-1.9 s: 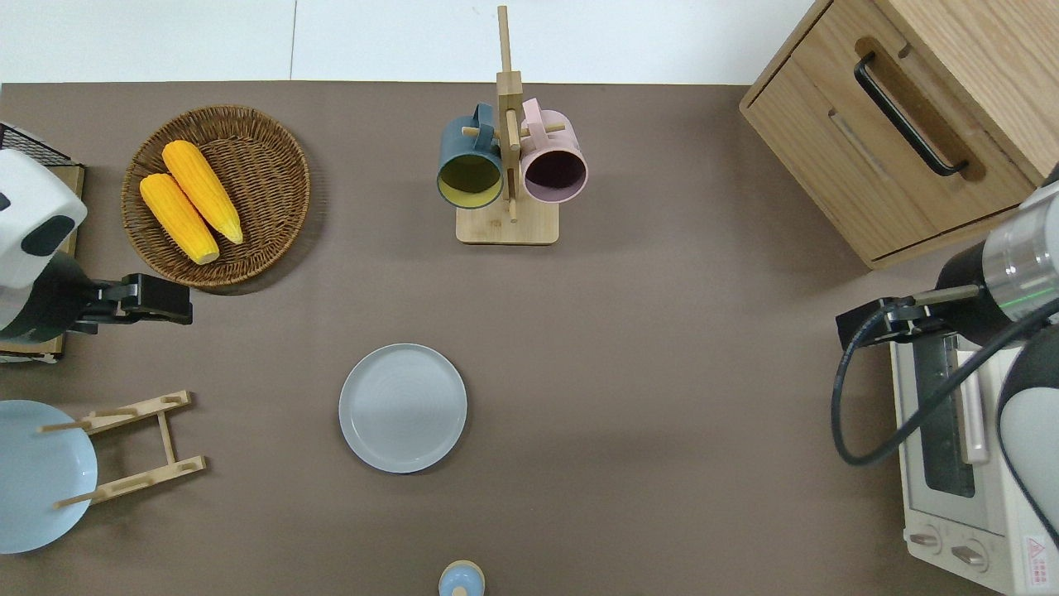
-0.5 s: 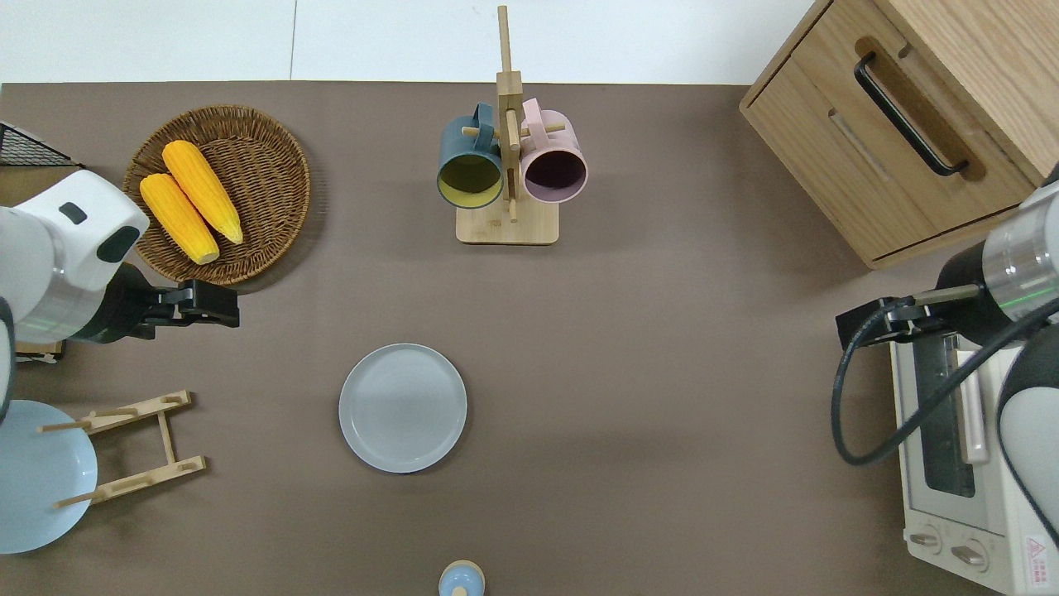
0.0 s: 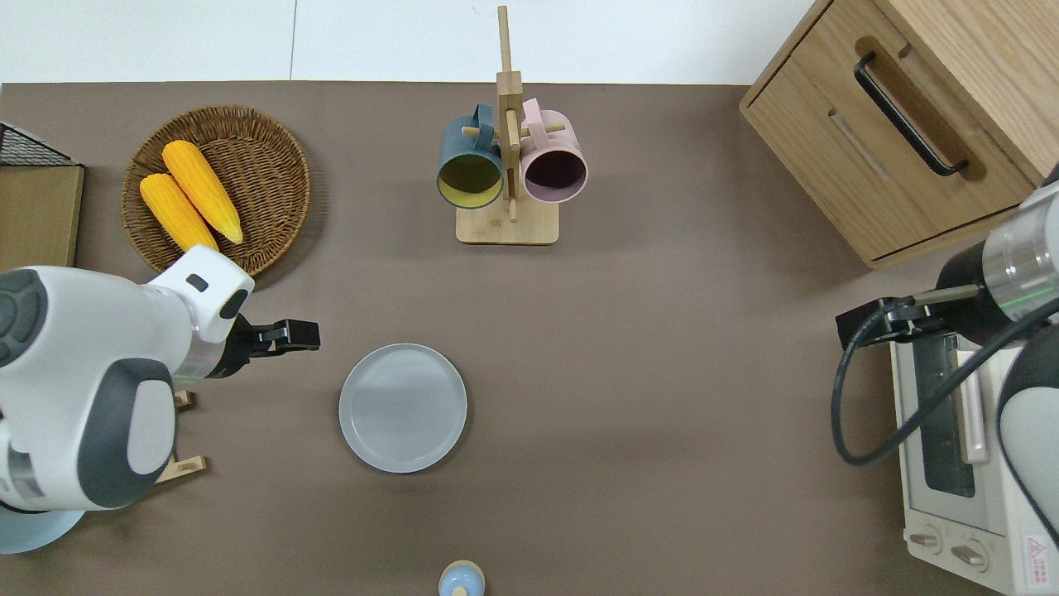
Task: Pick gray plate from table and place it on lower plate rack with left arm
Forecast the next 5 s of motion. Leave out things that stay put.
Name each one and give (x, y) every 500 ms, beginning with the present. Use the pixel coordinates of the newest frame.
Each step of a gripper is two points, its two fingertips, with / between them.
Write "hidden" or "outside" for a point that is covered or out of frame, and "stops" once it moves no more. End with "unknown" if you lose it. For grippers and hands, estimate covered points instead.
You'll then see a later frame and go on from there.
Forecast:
gray plate: (402, 407) (402, 407) (402, 407) (402, 407) (404, 400) (407, 393) (400, 388) (330, 396) (261, 404) (194, 412) (140, 417)
left gripper: (318, 334)/(318, 344) (336, 351)/(335, 362) (355, 367)/(353, 379) (372, 382)/(369, 396) (371, 382)/(368, 394) (370, 382)/(368, 392) (360, 382)/(358, 391) (290, 381)/(289, 389) (221, 380)/(219, 388) (156, 378)/(154, 386) (107, 372)/(106, 381)

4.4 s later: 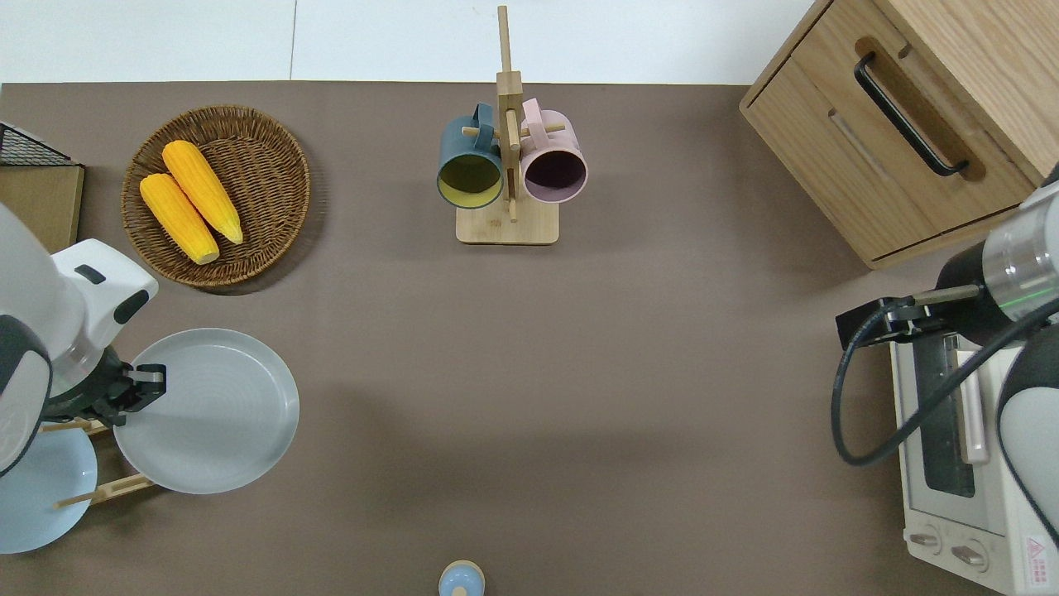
gray plate: (205, 411) (151, 416) (97, 421) (46, 426) (54, 429) (77, 430) (102, 433) (110, 436) (114, 442) stops
left gripper: (165, 379)/(164, 387) (117, 373)/(116, 382) (68, 368)/(68, 376) (25, 363)/(25, 371) (51, 364)/(51, 372) (91, 370)/(89, 378) (131, 380)/(128, 387) (145, 389)/(142, 395) (151, 395)/(148, 401) (157, 398)/(151, 407) (169, 393)/(153, 408)

